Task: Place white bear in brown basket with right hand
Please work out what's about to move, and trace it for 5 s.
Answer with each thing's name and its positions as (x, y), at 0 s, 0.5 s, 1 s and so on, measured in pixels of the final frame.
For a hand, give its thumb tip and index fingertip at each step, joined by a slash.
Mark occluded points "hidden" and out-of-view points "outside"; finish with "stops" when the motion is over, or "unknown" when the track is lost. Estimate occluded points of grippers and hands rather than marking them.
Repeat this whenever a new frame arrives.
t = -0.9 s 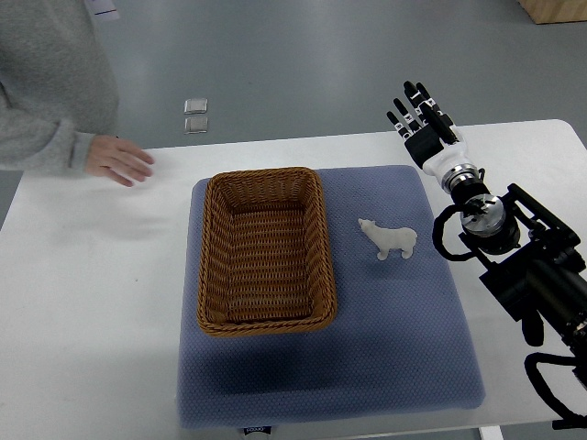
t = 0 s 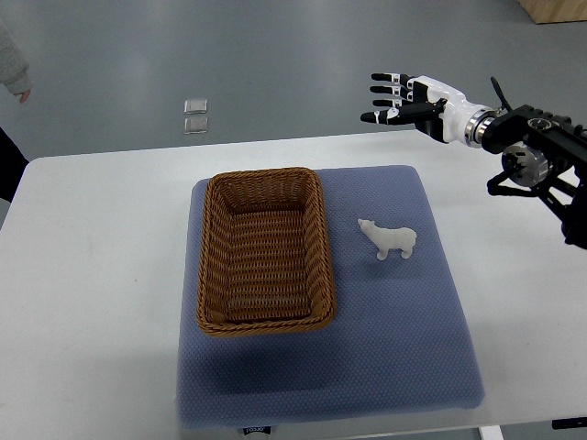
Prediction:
white toy bear: (389, 239) (389, 239) (389, 239) (389, 239) (390, 210) (393, 161) (383, 121) (306, 150) (257, 205) (276, 225) (274, 227)
right robot hand: (362, 117)/(372, 76) (377, 181)/(355, 135) (388, 228)/(354, 182) (392, 251)/(361, 207) (391, 227)/(368, 184) (391, 177)/(376, 134) (379, 136)/(370, 94) (305, 166)/(290, 124) (255, 221)/(240, 183) (274, 240)/(261, 204) (287, 208)/(277, 173)

